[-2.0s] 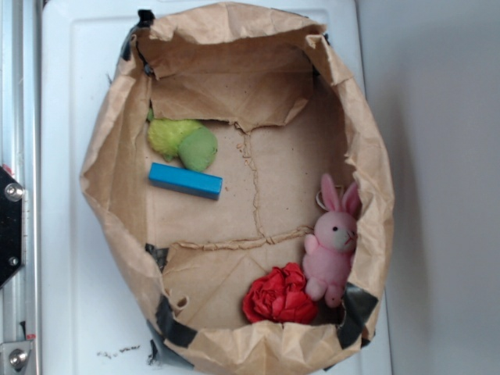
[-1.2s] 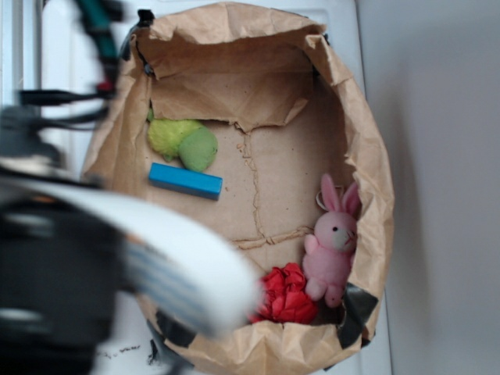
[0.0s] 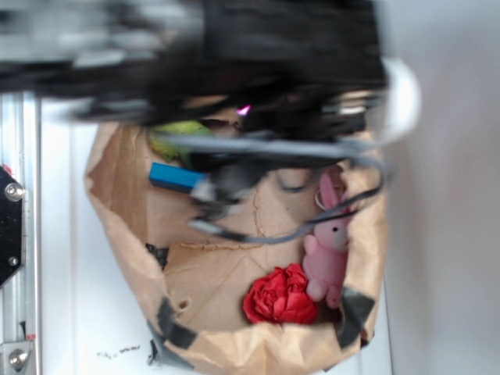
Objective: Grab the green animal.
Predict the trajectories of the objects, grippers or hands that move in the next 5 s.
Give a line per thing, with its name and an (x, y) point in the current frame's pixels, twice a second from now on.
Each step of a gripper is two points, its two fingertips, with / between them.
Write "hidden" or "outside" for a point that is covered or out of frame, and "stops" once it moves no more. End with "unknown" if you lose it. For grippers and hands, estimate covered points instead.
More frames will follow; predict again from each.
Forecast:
blue rectangular block: (185, 181) (185, 181) hidden hidden hidden hidden (185, 181) (187, 183) (193, 191) (196, 195) (195, 195)
black robot gripper: (205, 187)/(254, 105) (190, 187)/(236, 109) (185, 187)/(237, 114) (182, 185)/(243, 119) (179, 184)/(249, 124) (165, 174)/(245, 135) (148, 166)/(233, 162) (153, 153)/(239, 141) (156, 159)/(242, 149) (154, 162)/(239, 156) (155, 154)/(239, 150)

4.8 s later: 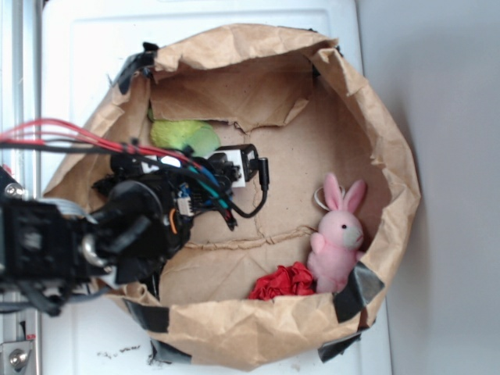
green plush animal: (184, 141) (193, 131) hidden hidden hidden hidden hidden hidden hidden hidden hidden
black robot gripper: (148, 166)/(234, 159) (163, 141)/(245, 141) (170, 141)/(250, 150) (179, 140)/(256, 159) (195, 133)/(270, 164) (206, 132)/(280, 163) (212, 130)/(286, 161) (209, 124)/(282, 156) (205, 117)/(277, 150) (182, 124)/(260, 149) (162, 123)/(245, 141)

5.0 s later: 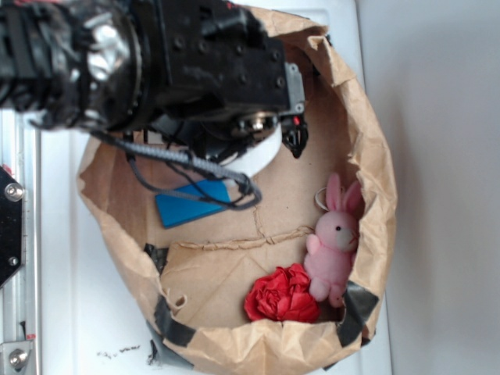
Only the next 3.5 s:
black robot gripper: (162, 123)/(245, 141) (161, 123)/(239, 139) (162, 127)/(239, 139) (164, 131)/(235, 134) (180, 133)/(224, 127) (198, 140)/(233, 122) (216, 147)/(243, 116) (235, 155)/(252, 111)

